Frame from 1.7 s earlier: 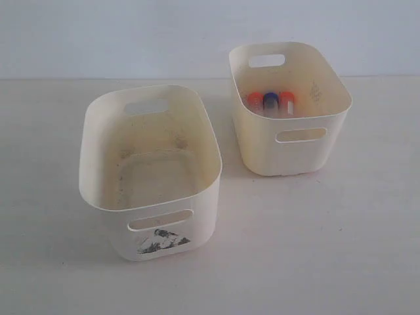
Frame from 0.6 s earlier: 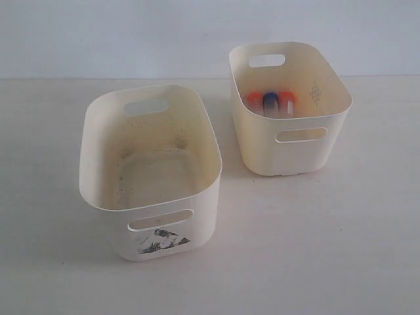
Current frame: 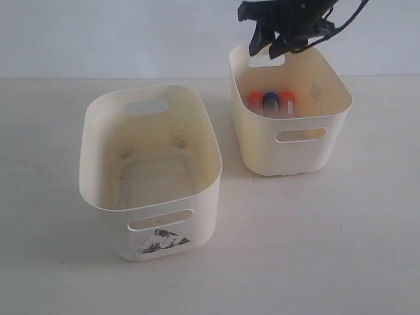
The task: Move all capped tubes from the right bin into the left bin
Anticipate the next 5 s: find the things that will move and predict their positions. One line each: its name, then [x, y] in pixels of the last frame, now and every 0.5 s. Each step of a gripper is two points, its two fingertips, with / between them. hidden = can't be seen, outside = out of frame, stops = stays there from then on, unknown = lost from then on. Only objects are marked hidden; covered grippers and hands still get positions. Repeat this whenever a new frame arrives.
blue-capped tube: [272, 114] [272, 114] [272, 114] [272, 114] [272, 114] [273, 114] [277, 114] [278, 114] [280, 114] stops
orange-capped tube: [258, 114] [258, 114] [258, 114] [258, 114] [258, 114] [259, 114] [262, 114] [263, 114] stops
orange-capped tube: [288, 114] [288, 114] [288, 114] [288, 114] [288, 114] [289, 114] [293, 114] [294, 114] [296, 114] [298, 114] [299, 114]
robot's right gripper: [249, 52]/[269, 55] [255, 88]/[275, 91] [245, 84]/[264, 87] [244, 98]/[263, 101] [248, 78]/[267, 81] [262, 90]/[281, 91] [267, 99]/[287, 100] [272, 99]/[285, 100] [271, 99]/[293, 101] [272, 107]/[294, 109] [272, 111]/[294, 113]

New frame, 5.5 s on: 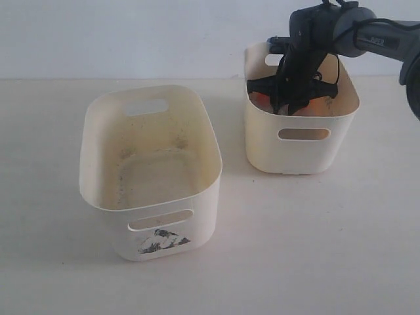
cream plastic bin: [299, 108] [299, 108] [298, 108] [291, 108] [286, 108] stops
blue-capped tube: [283, 114] [282, 114] [284, 114] [281, 114] [274, 114] [270, 114] [270, 114] [270, 114] hidden hidden [272, 53]
orange-capped tube: [265, 114] [265, 113] [265, 113] [263, 113] [258, 113] [256, 113] [255, 113] [255, 113] hidden hidden [256, 113]
robot's right gripper: [277, 115]/[290, 115] [278, 110]/[289, 111] [293, 69]/[294, 69] [283, 97]/[303, 96] [265, 94]/[284, 92] [263, 91]/[282, 90] [268, 86]/[287, 84] [270, 96]/[289, 94] [264, 115]/[290, 112] [269, 120]/[285, 119] [282, 44]/[301, 42]

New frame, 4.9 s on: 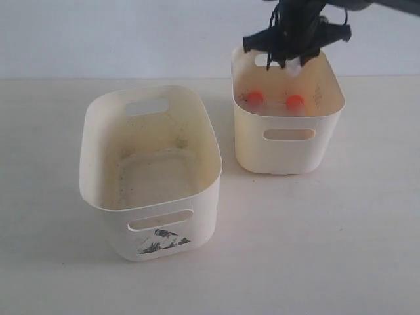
blue-capped tube: [290, 58] [198, 34] [155, 137] [158, 193] [143, 198] [127, 203] stops
robot's right gripper: [283, 61]/[301, 59] [185, 45]/[208, 45] [129, 119]/[173, 111] [236, 31]/[237, 31] [264, 87]/[268, 87] [249, 95]/[267, 97] [250, 79]/[268, 80] [267, 82]/[286, 84] [256, 92]/[284, 95] [252, 110]/[286, 114] [258, 118]/[282, 120]

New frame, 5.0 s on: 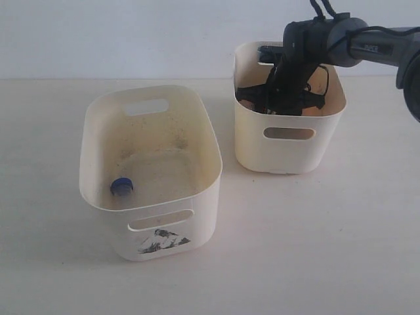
orange-capped tube: hidden [271, 95] [272, 17] [213, 61] [154, 105] [145, 181] [147, 187] stops
robot's right gripper: [258, 118]/[282, 120] [263, 102]/[279, 103] [261, 25]/[280, 28] [144, 51]/[167, 54] [122, 110]/[146, 107] [130, 133]/[163, 126] [267, 56]/[267, 56] [273, 81]/[295, 78] [278, 88]/[300, 84] [275, 104]/[308, 97] [281, 110]/[314, 101]

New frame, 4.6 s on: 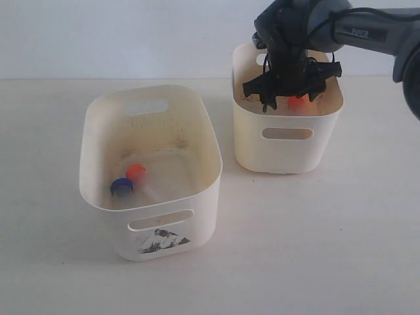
robot's right gripper: [275, 104]/[309, 96] [281, 110]/[314, 101] [282, 98]/[316, 90] [270, 94]/[304, 89] [270, 113]/[302, 107] [269, 119]/[305, 110] [277, 121]/[302, 114] [277, 121]/[298, 115] [276, 125]/[315, 109] [268, 129]/[309, 115] [269, 131]/[295, 123]

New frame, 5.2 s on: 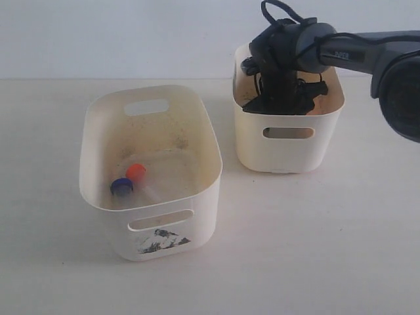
cream plastic bin: [287, 108] [288, 108] [288, 108] [282, 108] [278, 108] [276, 108] [275, 108] stops
robot's right gripper: [268, 127]/[299, 117] [273, 129]/[309, 114] [272, 130]/[300, 119] [278, 115]/[280, 115] [242, 94]/[261, 97] [240, 104]/[265, 109] [229, 116]/[262, 125] [224, 112]/[256, 124] [227, 99]/[258, 112] [228, 113]/[259, 128] [227, 123]/[257, 137]

